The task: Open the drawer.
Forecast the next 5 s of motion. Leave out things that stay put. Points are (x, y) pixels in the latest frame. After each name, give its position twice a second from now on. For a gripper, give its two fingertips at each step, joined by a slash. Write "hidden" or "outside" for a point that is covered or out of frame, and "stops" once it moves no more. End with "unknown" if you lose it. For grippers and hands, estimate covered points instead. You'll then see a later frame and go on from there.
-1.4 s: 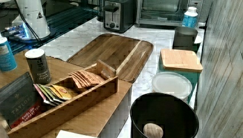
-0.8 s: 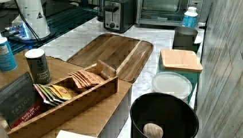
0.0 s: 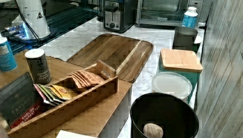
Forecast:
wooden drawer: (68, 85) (68, 85) (68, 85) (68, 85) (68, 85) (68, 85) (68, 85) (68, 85) (73, 80) (80, 75) (87, 70)
robot gripper: outside outside (87, 49)/(108, 42) (87, 55)/(106, 47) (87, 65)/(103, 56) (85, 69)/(104, 62) (83, 74)/(103, 66) (82, 78)/(102, 70) (87, 73)/(106, 66) (94, 66)/(111, 60) (101, 59)/(116, 53)

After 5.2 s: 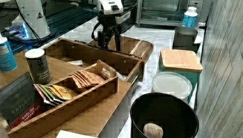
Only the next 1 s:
wooden drawer: (89, 67) (94, 63) (96, 61)
robot gripper: (104, 56)/(118, 51) (108, 52)/(122, 48) (111, 50)/(124, 47)

